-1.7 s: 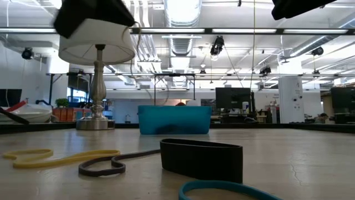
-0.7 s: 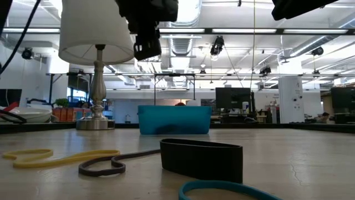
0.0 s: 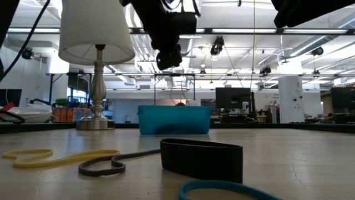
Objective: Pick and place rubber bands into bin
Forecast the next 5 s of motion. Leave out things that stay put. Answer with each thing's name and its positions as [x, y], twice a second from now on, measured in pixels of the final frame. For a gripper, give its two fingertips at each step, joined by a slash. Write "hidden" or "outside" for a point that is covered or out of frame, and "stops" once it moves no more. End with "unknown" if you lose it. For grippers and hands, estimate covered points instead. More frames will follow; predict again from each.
beige rubber band: [177, 87] [168, 102] hidden hidden hidden hidden hidden hidden hidden hidden hidden
wide black rubber band: [202, 161] [202, 161] [202, 161] [202, 161] [202, 161] [202, 161] [195, 149] [199, 153] [202, 154] [204, 154] [206, 158]
robot's left gripper: [176, 63]/[176, 63] [168, 91]/[168, 91] [169, 96]/[169, 97] [163, 91]/[164, 95] [145, 58]/[144, 60] [111, 55]/[109, 56] [110, 50]/[107, 50] stops
robot's right gripper: [286, 25]/[278, 26] [286, 28]/[279, 29] [287, 31]/[280, 32] [284, 32]/[277, 32] [288, 9]/[276, 13] [222, 51]/[212, 54] [189, 140]/[182, 138] [195, 144]/[188, 142] [197, 148]/[189, 146] [190, 145]/[190, 145] [190, 136]/[190, 136]

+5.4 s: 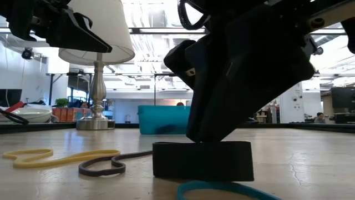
wide black rubber band: [203, 161] [203, 161] [207, 156] [195, 146] [179, 102] [160, 39] [169, 62] [178, 86] hidden hidden hidden
robot's left gripper: [110, 49]/[107, 49] [110, 49]/[107, 49] [110, 49]/[107, 50] [110, 50]/[106, 50] [110, 50]/[107, 50] [110, 50]/[106, 50] [110, 50]/[106, 50] [110, 50]/[106, 50] [110, 50]/[106, 50] [110, 50]/[106, 50] [103, 70]/[94, 70]
robot's right gripper: [208, 138]/[200, 137] [224, 144]/[194, 140] [215, 164]/[192, 158] [189, 155]/[189, 155] [174, 95]/[174, 95] [164, 36]/[164, 36] [172, 61]/[172, 61] [179, 82]/[179, 82] [187, 92]/[187, 92] [184, 94]/[186, 92] [187, 90]/[185, 89]

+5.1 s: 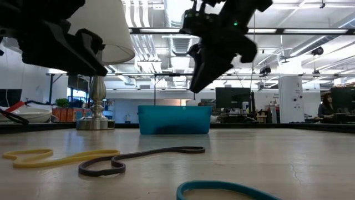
yellow rubber band: [59, 158] [59, 158] [59, 158] [59, 158] [60, 158] [58, 158] [56, 158] [54, 157] [53, 154] [57, 149] [80, 136]
robot's left gripper: [105, 74]/[96, 74] [84, 114]/[70, 116] [61, 140]/[42, 143] [49, 154]/[33, 158] [32, 157]/[31, 157] [25, 159]/[15, 161] [8, 162]/outside [6, 162]/outside [8, 163]/[7, 163] [31, 141]/[31, 141] [86, 104]/[86, 104]
robot's right gripper: [194, 92]/[191, 91] [216, 87]/[212, 87] [240, 71]/[234, 72] [264, 47]/[256, 48] [294, 22]/[286, 24] [309, 9]/[299, 13] stops

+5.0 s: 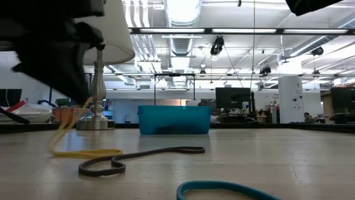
yellow rubber band: [80, 136] [108, 94] [128, 74] [163, 57] [168, 70] [165, 90] [159, 106] [159, 110] [161, 107] [163, 105] [164, 103]
robot's left gripper: [86, 104]/[86, 104] [124, 50]/[124, 50] [137, 36]/[137, 36] [162, 34]/[162, 34] [176, 47]/[176, 47] [170, 72]/[170, 72] [164, 94]/[164, 94] [162, 97]/[162, 97] [161, 94]/[162, 97] [159, 97]/[160, 99] [162, 89]/[164, 92]
robot's right gripper: [307, 10]/[298, 14] [305, 12]/[295, 15] [305, 14]/[296, 17] [305, 15]/[296, 18] [306, 17]/[296, 20] [306, 17]/[296, 20] [306, 20]/[297, 23] [307, 23]/[297, 25] [306, 25]/[297, 28] [307, 29]/[298, 32] [307, 29]/[297, 32]

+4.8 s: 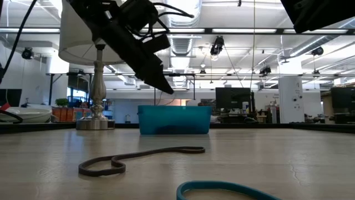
robot's left gripper: [169, 90]/[170, 92] [158, 97]/[160, 99] [162, 96]/[163, 98] [153, 88]/[151, 90] [149, 79]/[146, 81] [148, 80]/[145, 82] [148, 80]/[145, 82] [148, 80]/[145, 82] [148, 81]/[145, 82] [148, 81]/[145, 82] [146, 83]/[142, 84]
robot's right gripper: [307, 29]/[298, 32] [306, 29]/[297, 31] [303, 22]/[294, 25] outside/[344, 52] outside outside outside outside outside [283, 48]/[283, 48] [207, 66]/[207, 66]

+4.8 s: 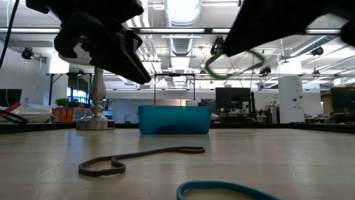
green rubber band: [234, 63] [211, 76] [192, 88] [187, 95] [183, 103] hidden hidden hidden hidden hidden hidden
robot's left gripper: [148, 81]/[145, 82] [128, 98]/[124, 100] [101, 106]/[96, 108] [85, 95]/[78, 97] [76, 90]/[66, 92] [78, 89]/[70, 91] [81, 88]/[73, 89] [107, 60]/[99, 60] [119, 78]/[108, 80] [164, 100]/[154, 103] [179, 128]/[172, 131]
robot's right gripper: [227, 52]/[227, 52] [195, 73]/[195, 73] [192, 80]/[192, 80] [184, 88]/[184, 88] [183, 100]/[183, 100] [183, 103]/[183, 103] [183, 96]/[183, 94] [220, 43]/[218, 43] outside/[298, 2] [352, 2]/[339, 6] [354, 1]/[340, 5]

